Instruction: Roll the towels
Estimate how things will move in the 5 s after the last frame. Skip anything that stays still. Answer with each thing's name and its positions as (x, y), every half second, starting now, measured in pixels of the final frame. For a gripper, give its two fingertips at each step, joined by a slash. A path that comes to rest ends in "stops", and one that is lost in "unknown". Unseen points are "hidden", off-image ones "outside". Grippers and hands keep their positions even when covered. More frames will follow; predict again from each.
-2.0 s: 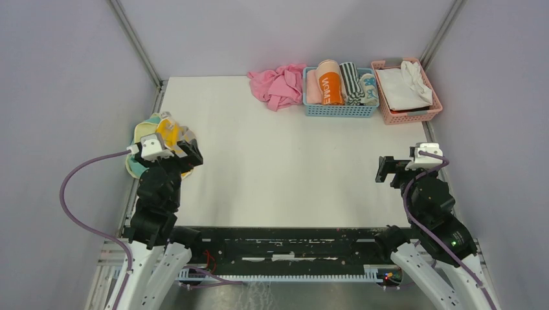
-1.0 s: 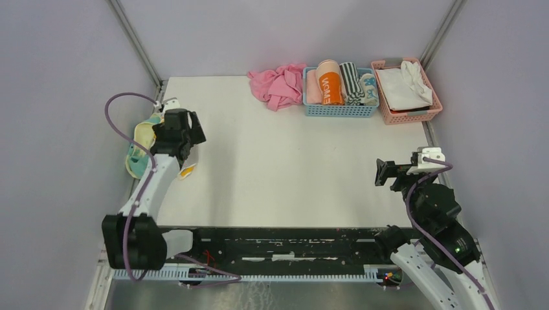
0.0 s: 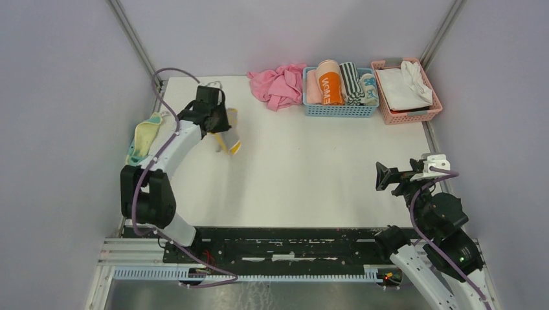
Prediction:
grey and yellow patterned towel: (226, 132) (259, 140) (274, 159) (274, 159) (274, 159) (271, 153) (256, 126) (254, 122) (276, 117) (260, 158) (260, 160)
robot's left gripper: (226, 127)/(228, 127) (247, 132)/(257, 133) (231, 167)/(245, 164) (225, 163)/(234, 157) (231, 156)/(237, 151) (241, 147)/(241, 147) (246, 81)/(246, 81) (267, 68)/(267, 68) (245, 56)/(245, 56) (220, 129)/(220, 129) (213, 137)/(213, 137)
robot's right gripper: (378, 161)/(407, 157) (368, 160)/(397, 155) (327, 163)/(349, 155) (307, 168)/(325, 159) (309, 171)/(327, 161) (308, 169)/(326, 160) (303, 166)/(321, 158) (298, 167)/(315, 156) (300, 169)/(317, 157) (296, 185)/(310, 172) (304, 187)/(317, 177)

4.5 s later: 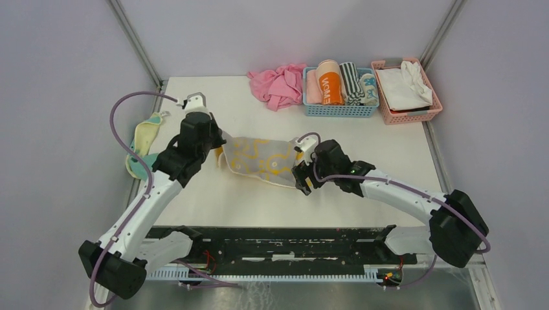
grey and yellow patterned towel: (260, 159) (260, 160) (260, 162) (260, 163) (261, 162) (271, 154) (274, 164) (279, 170) (286, 168) stops
robot's left gripper: (219, 130)/(219, 130) (213, 137)/(213, 137) (212, 140)/(212, 140) (212, 141)/(212, 141) (210, 141)/(210, 141) (209, 124)/(209, 124) (195, 109)/(195, 109) (210, 141)/(210, 141) (225, 148)/(225, 148) (225, 143)/(225, 143) (221, 170)/(221, 170)
robot's right gripper: (296, 186)/(310, 172) (304, 187)/(317, 177) (307, 186)/(314, 183) (306, 183)/(313, 181) (308, 181)/(309, 181) (333, 154)/(333, 154) (362, 141)/(362, 141) (359, 155)/(359, 155) (343, 147)/(343, 147) (346, 148)/(346, 148) (354, 173)/(354, 173)

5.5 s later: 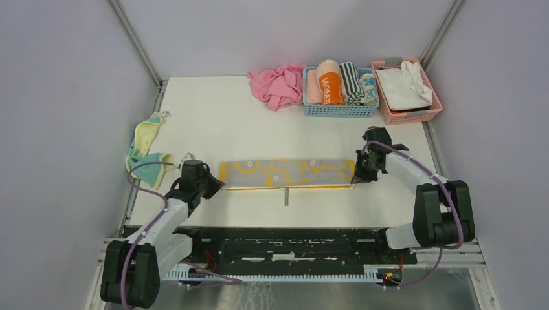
grey and yellow patterned towel: (287, 174) (287, 174) (287, 175) (288, 171) (288, 169) (288, 169) (293, 169) (304, 169) (301, 169) (295, 169) (288, 170)
robot's left gripper: (221, 183)/(221, 183) (220, 185)/(222, 183) (215, 171)/(223, 163) (229, 168)/(235, 163) (226, 165)/(235, 156) (218, 164)/(231, 154) (216, 167)/(230, 157) (221, 168)/(235, 158) (239, 174)/(251, 167) (251, 176)/(256, 173) (254, 176)/(256, 175)
robot's right gripper: (353, 181)/(353, 181) (350, 183)/(359, 185) (342, 161)/(352, 164) (335, 154)/(344, 158) (342, 147)/(352, 150) (348, 162)/(358, 164) (350, 169)/(353, 170) (377, 161)/(377, 161) (334, 157)/(334, 157) (294, 162)/(294, 162) (268, 168)/(268, 168)

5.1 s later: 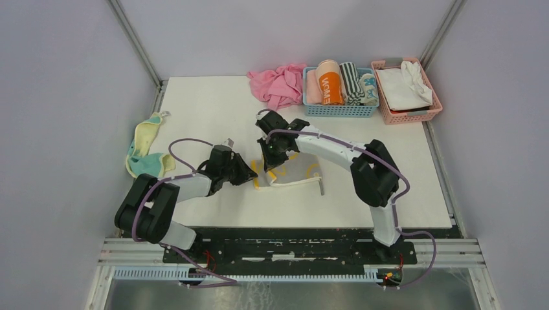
grey and yellow patterned towel: (287, 170) (287, 170) (287, 170) (288, 170) (289, 169) (284, 169) (274, 170) (275, 171) (276, 171) (278, 173) (282, 170)
robot's left gripper: (254, 176)/(256, 175) (249, 177)/(254, 174) (247, 168)/(257, 163) (253, 169)/(257, 167) (256, 158)/(263, 155) (262, 162)/(268, 160) (257, 144)/(271, 142) (251, 170)/(262, 166) (265, 147)/(275, 145) (258, 165)/(268, 163) (263, 184)/(266, 183)
robot's right gripper: (267, 169)/(267, 169) (260, 174)/(268, 172) (301, 160)/(309, 160) (308, 169)/(314, 171) (303, 151)/(308, 152) (308, 164)/(314, 166) (287, 185)/(294, 184) (294, 183)/(297, 183) (282, 197)/(286, 196) (280, 193)/(286, 187) (279, 207)/(284, 197)

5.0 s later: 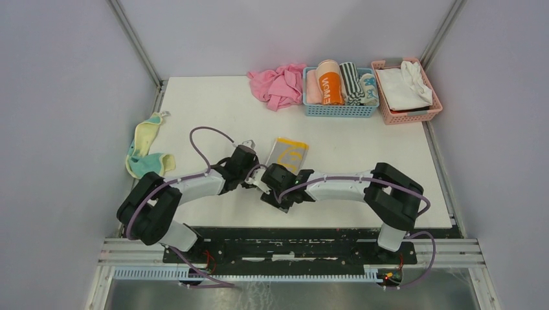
robot's left gripper: (263, 183)/(266, 182) (247, 177)/(256, 174) (233, 182)/(245, 174) (243, 187)/(252, 177) (249, 178)/(249, 178) (245, 177)/(245, 177) (245, 179)/(245, 179) (244, 183)/(244, 183) (237, 182)/(244, 175) (233, 187)/(242, 178) (240, 185)/(247, 178)
robot's right gripper: (279, 207)/(284, 197) (273, 199)/(273, 199) (274, 198)/(274, 198) (270, 194)/(270, 194) (269, 195)/(269, 195) (272, 200)/(277, 198) (253, 200)/(260, 192) (256, 204)/(260, 198) (260, 197)/(260, 197) (261, 194)/(261, 194) (264, 189)/(264, 189)

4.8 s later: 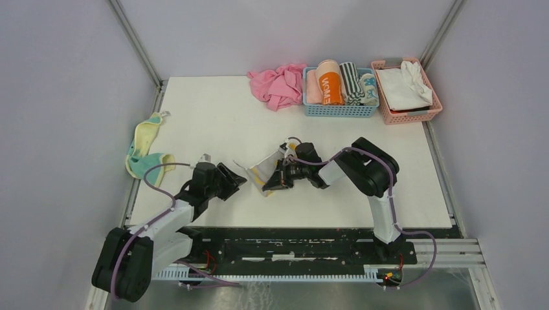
grey and yellow patterned towel: (274, 170) (276, 169) (281, 168) (284, 167) (285, 166) (286, 166) (286, 166) (285, 166) (283, 164) (278, 171) (276, 176)
robot's left gripper: (238, 187)/(245, 179) (247, 177)/(253, 171) (255, 173)/(258, 170) (257, 172)/(260, 169) (257, 172)/(260, 170) (257, 172)/(260, 169) (257, 172)/(260, 169) (257, 172)/(260, 169) (257, 172)/(260, 170) (247, 183)/(253, 178) (234, 189)/(245, 179)
robot's right gripper: (264, 189)/(264, 189) (265, 189)/(265, 189) (270, 188)/(271, 188) (265, 188)/(270, 183) (269, 191)/(274, 185) (271, 191)/(276, 184) (264, 185)/(270, 177) (267, 190)/(272, 184) (271, 186)/(275, 181) (267, 193)/(267, 193) (263, 199)/(263, 199)

